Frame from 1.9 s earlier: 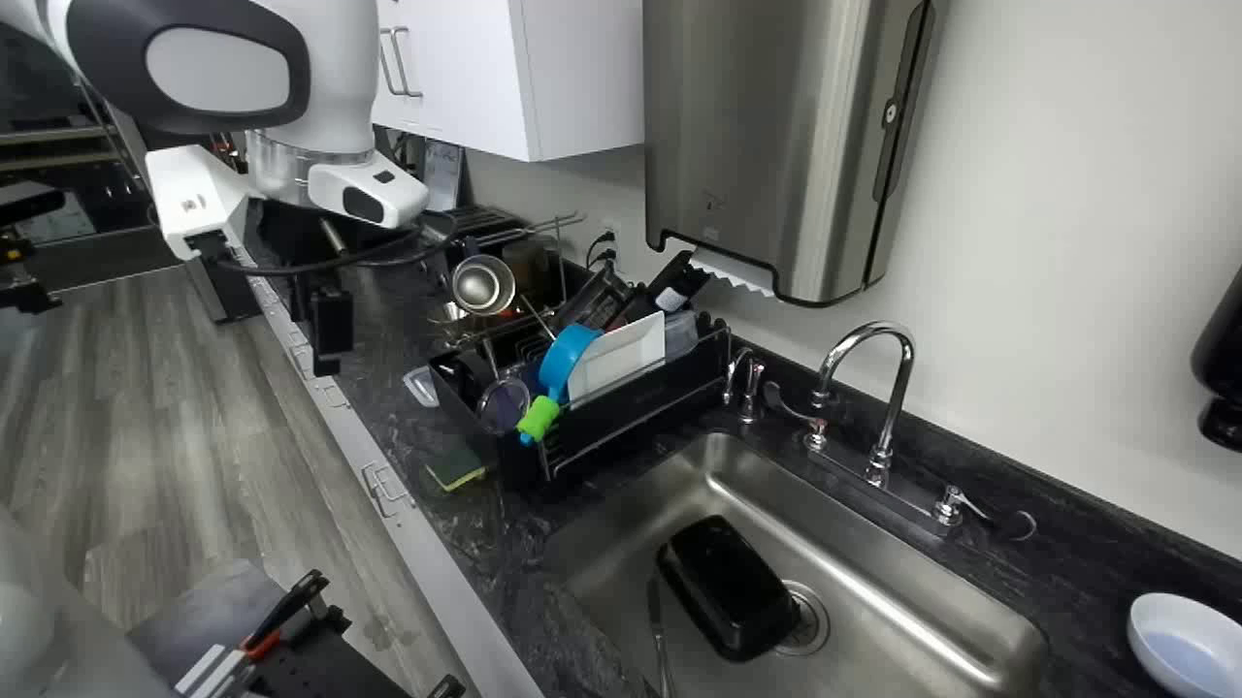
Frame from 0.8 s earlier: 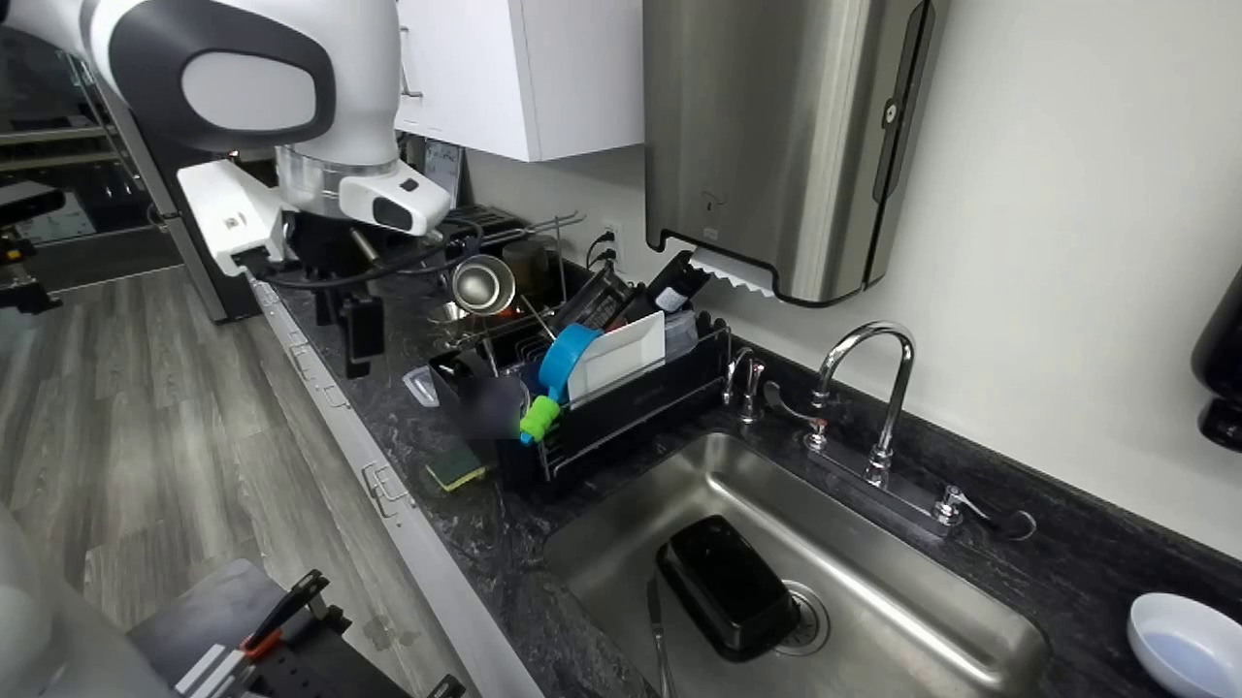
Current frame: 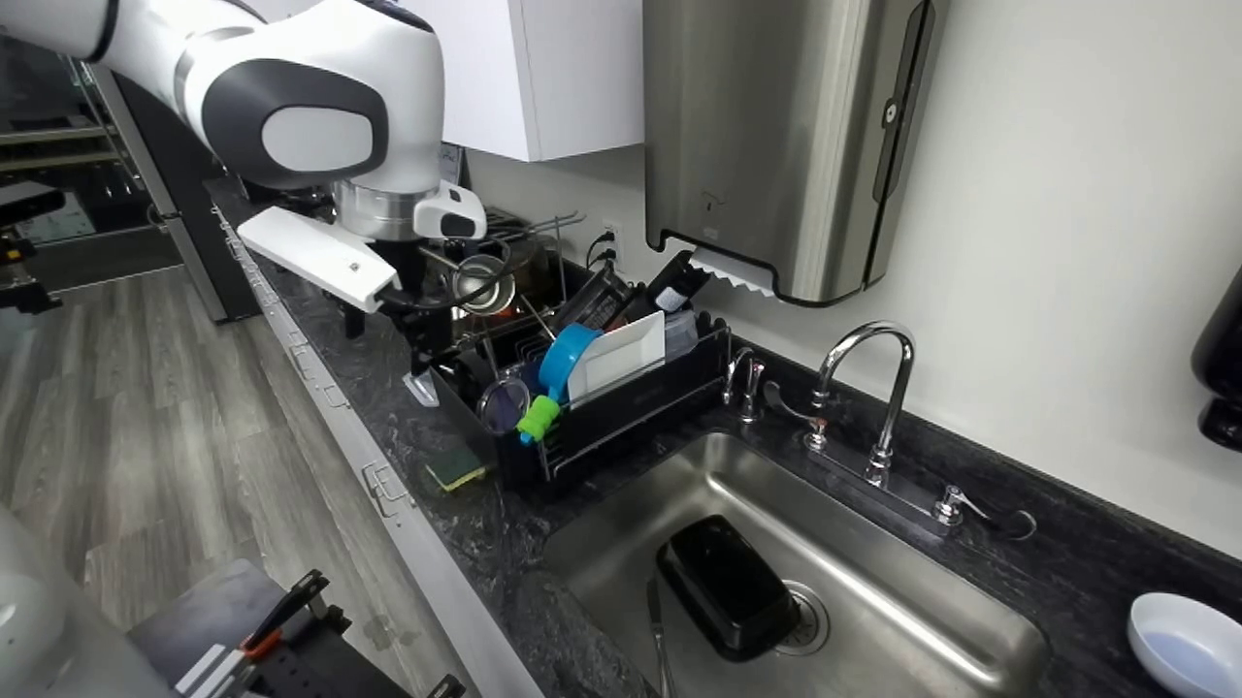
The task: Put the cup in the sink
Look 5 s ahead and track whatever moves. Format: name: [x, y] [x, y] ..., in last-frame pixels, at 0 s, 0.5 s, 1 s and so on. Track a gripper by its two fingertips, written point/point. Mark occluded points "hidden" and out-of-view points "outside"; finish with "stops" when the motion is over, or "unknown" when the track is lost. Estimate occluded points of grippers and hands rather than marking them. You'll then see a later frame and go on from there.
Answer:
gripper: [422, 370]/[362, 338] [436, 330]/[369, 300] [439, 332]/[371, 304] [472, 332]/[398, 313] [517, 348]/[448, 338] [538, 317]/[473, 312] [514, 298]/[448, 291] [501, 299]/[432, 287] [498, 298]/[429, 287] [472, 274]/[405, 268] [478, 278]/[413, 282]

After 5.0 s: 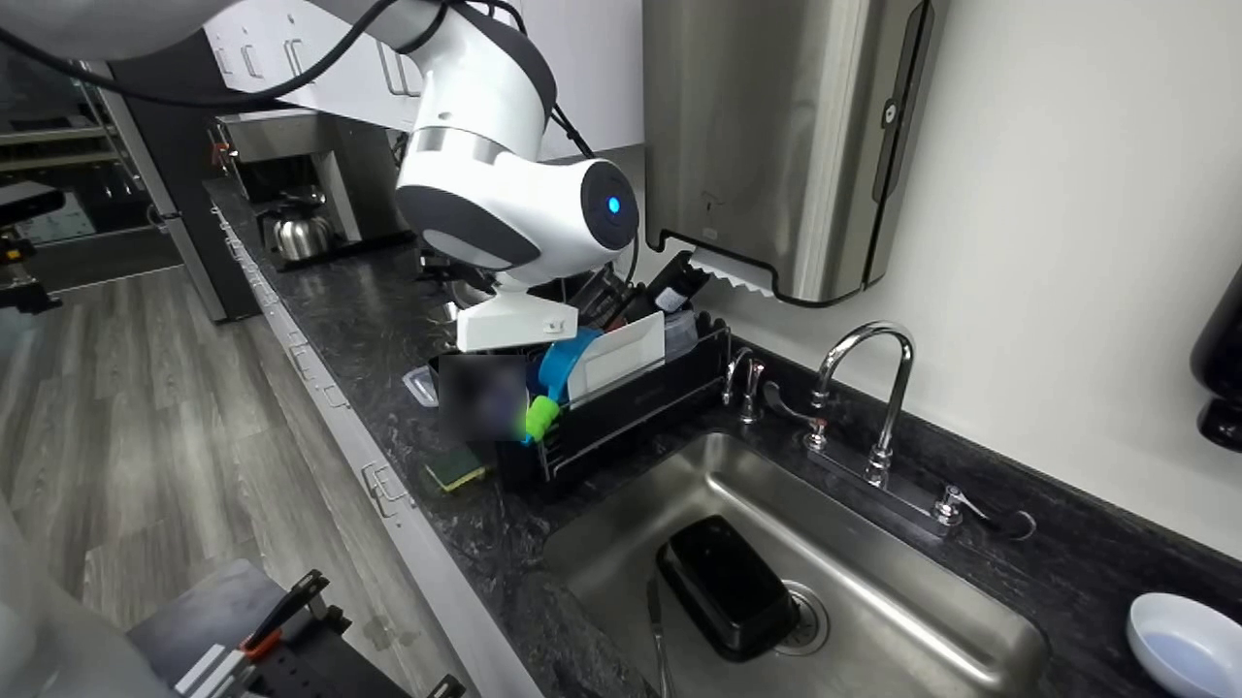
gripper: [478, 278]/[413, 282] [478, 277]/[414, 285] [488, 282]/[424, 290] [495, 286]/[432, 293] [493, 292]/[430, 298] [478, 301]/[416, 307] [472, 284]/[411, 293] stops

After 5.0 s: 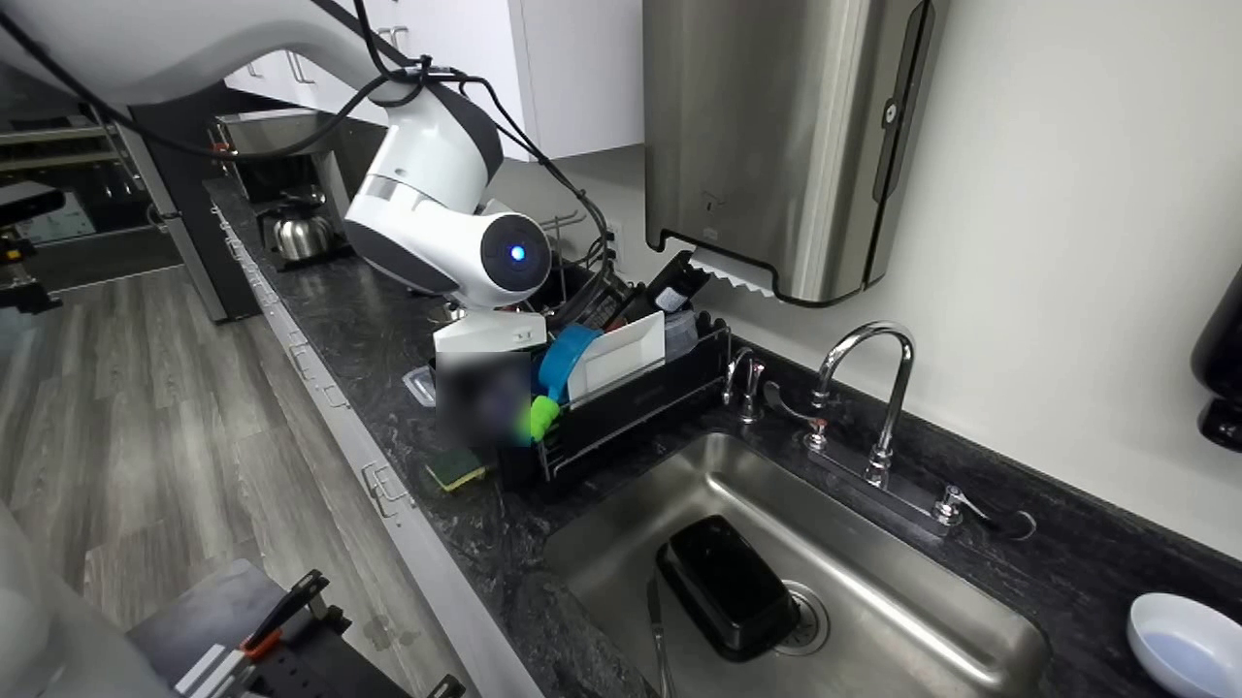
gripper: [474, 285]/[420, 295] [459, 289]/[435, 294] [452, 291]/[447, 292] [452, 292]/[447, 292] [427, 280]/[422, 281] [402, 275]/[397, 275] [437, 273]/[431, 273] [482, 254]/[477, 254] [550, 262]/[544, 262] [589, 286]/[584, 285] [626, 313]/[620, 311]

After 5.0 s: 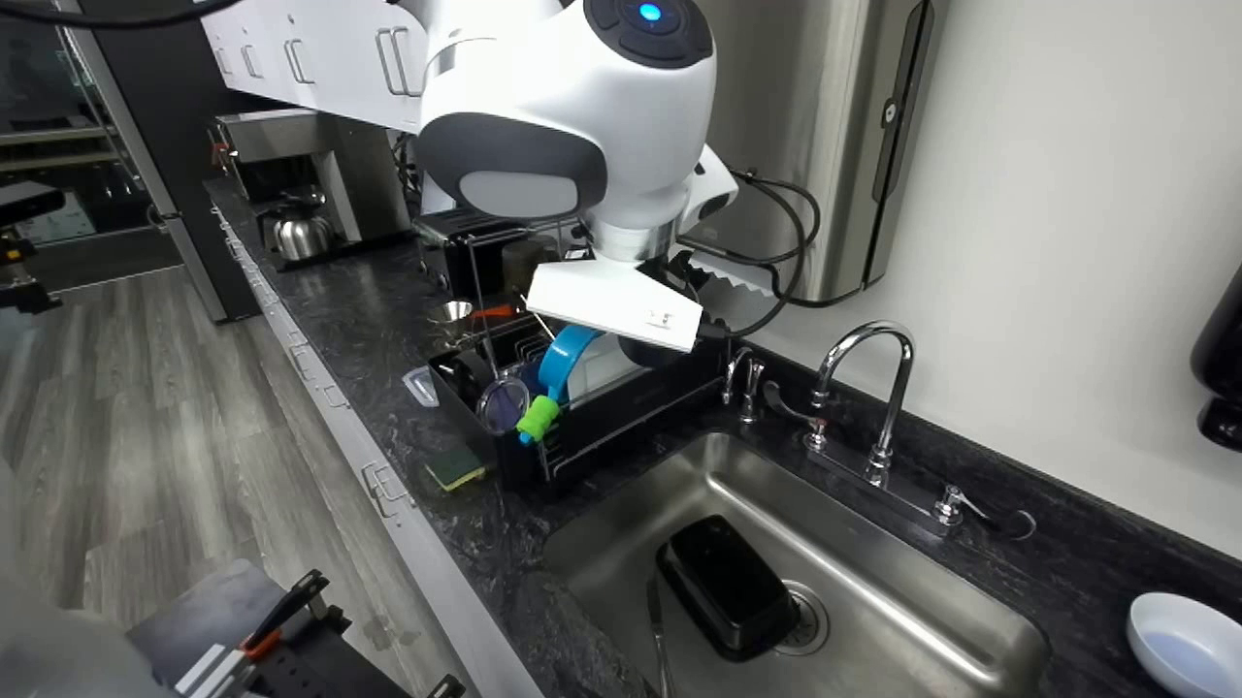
blue steel cup: [648, 330] [696, 370] hidden [782, 465] [782, 465] [793, 495] [815, 558] [838, 621] [841, 633] [839, 659] [839, 694]
gripper: [626, 313]/[620, 311] [677, 373]/[671, 371] [716, 421]/[710, 419] [745, 457]/[739, 454] [748, 457]/[742, 454] [750, 484]/[745, 480] [787, 525]/[782, 521] [813, 591]/[807, 587] [810, 586]/[805, 582] [805, 606]/[799, 602] [807, 684]/[802, 679]

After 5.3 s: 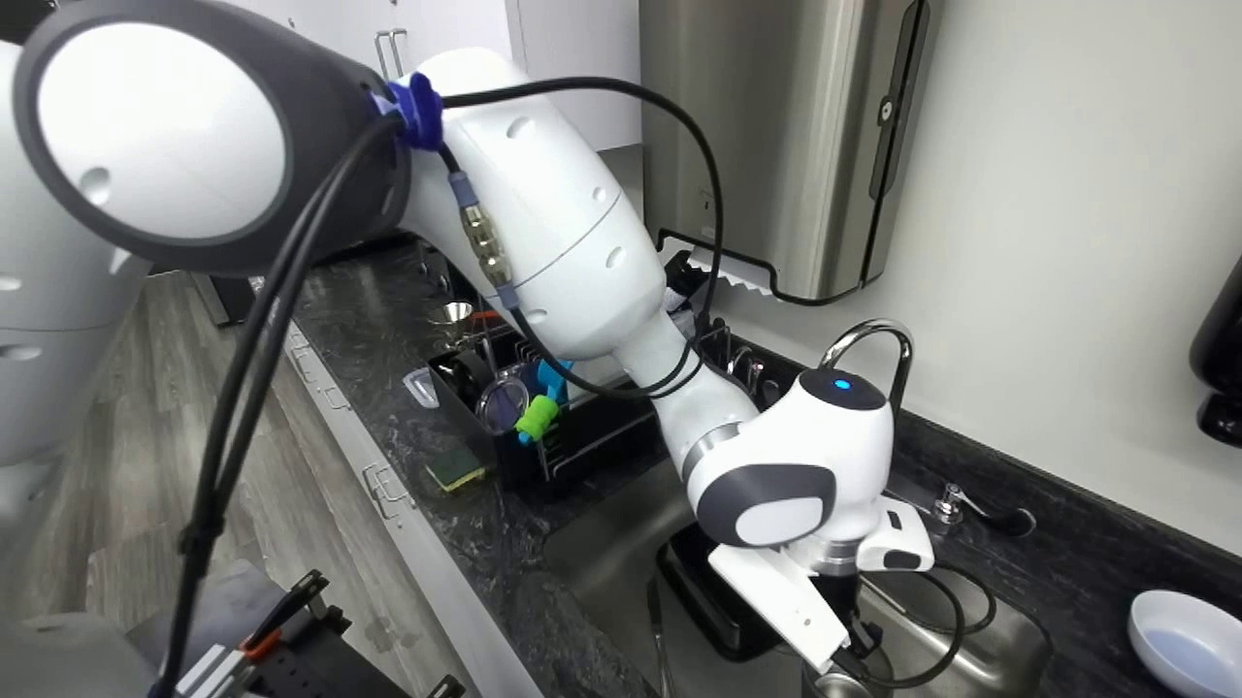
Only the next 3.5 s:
gripper: [818, 656]/[813, 652] [828, 671]/[823, 667] [824, 696]/[819, 692] outside outside outside/[841, 656] outside/[814, 688] outside/[719, 689]

